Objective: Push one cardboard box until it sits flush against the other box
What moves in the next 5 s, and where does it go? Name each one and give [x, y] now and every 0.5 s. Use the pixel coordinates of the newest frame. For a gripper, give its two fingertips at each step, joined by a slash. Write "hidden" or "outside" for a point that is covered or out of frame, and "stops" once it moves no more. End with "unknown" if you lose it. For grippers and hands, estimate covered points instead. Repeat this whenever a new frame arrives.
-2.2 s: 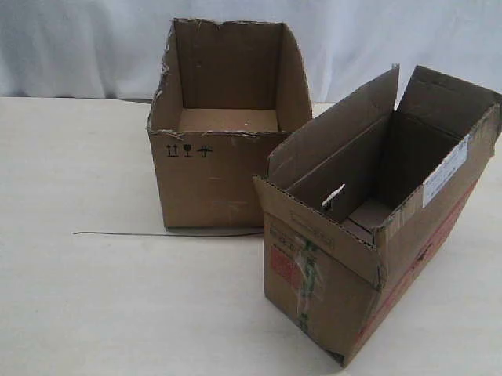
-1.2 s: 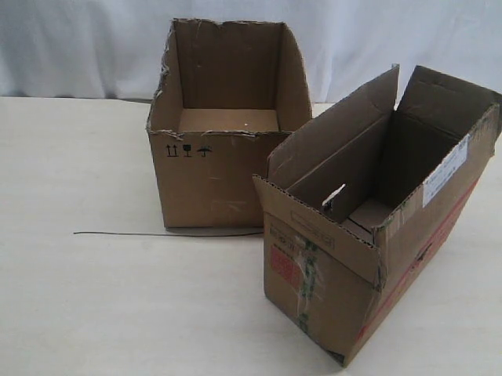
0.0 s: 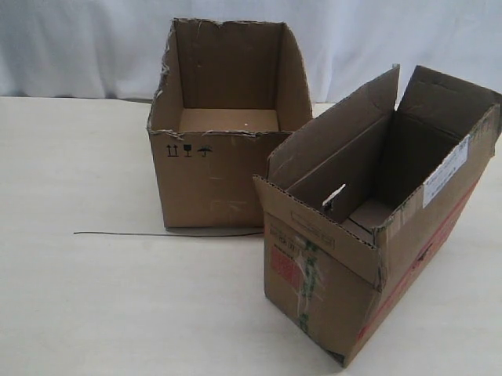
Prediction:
robot's right gripper: outside outside outside outside [485, 262]/[488, 265] [441, 249]/[443, 252] [439, 217]/[441, 219] [441, 175]/[443, 178] outside outside [450, 341]/[453, 341]

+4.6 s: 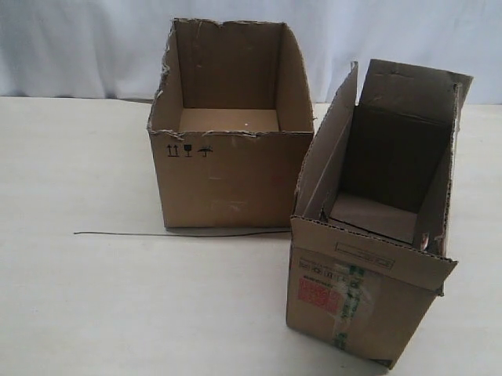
narrow cardboard box with red label and green tape: [376, 213] [376, 213] [381, 203] [392, 189] [394, 175] [386, 145] [374, 121] [372, 117] [372, 117] [372, 117] [366, 116]
robot's right gripper: outside [441, 331]/[444, 331] [422, 295]/[425, 295] [430, 262]/[433, 263] [412, 240]/[416, 242] [409, 199]/[413, 201] [383, 158]/[387, 159] [473, 91]/[477, 92] outside [433, 142]/[434, 145] [384, 147]/[385, 149]

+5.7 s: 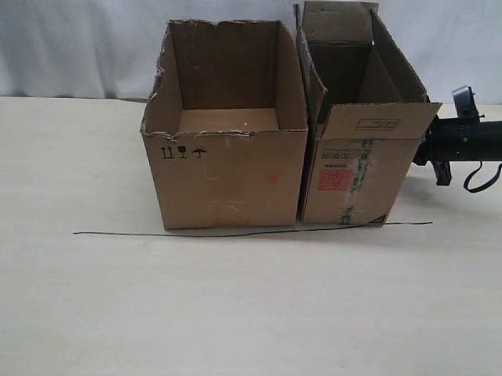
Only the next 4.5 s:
robot's right gripper: [380, 144]/[381, 146] outside outside outside outside outside stops

